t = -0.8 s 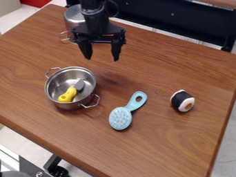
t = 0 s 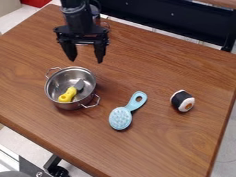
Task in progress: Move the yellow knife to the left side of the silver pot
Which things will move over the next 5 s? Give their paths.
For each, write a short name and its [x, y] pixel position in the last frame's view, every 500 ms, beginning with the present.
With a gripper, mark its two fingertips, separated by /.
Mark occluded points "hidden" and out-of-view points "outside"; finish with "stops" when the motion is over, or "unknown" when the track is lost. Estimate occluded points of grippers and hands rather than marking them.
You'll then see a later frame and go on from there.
yellow-handled toy knife: [71, 91] [71, 91] [71, 91] [71, 91] [71, 91] [71, 91] [70, 91] [68, 88] [63, 78] [56, 68] [35, 61]
black robot gripper: [73, 61]/[100, 63] [64, 71]/[91, 75] [55, 82]/[81, 87] [52, 86]/[78, 91] [51, 90]/[78, 95] [55, 92]/[78, 97] [59, 94]/[77, 98] [62, 93]/[75, 97] [58, 82]/[70, 85] [51, 72]/[64, 73] [29, 65]/[41, 68]

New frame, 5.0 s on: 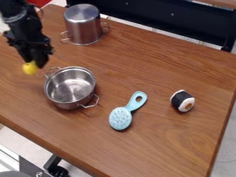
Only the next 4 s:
yellow-handled toy knife: [35, 61] [25, 61] [25, 70] [25, 79] [27, 81] stops
black robot gripper: [29, 65]/[41, 68] [20, 64]/[30, 68] [20, 73]/[30, 77] [20, 82]/[30, 85] [17, 82]/[34, 86] [14, 76]/[35, 81] [7, 59]/[29, 60] [31, 54]/[57, 55] [59, 55]/[87, 55]

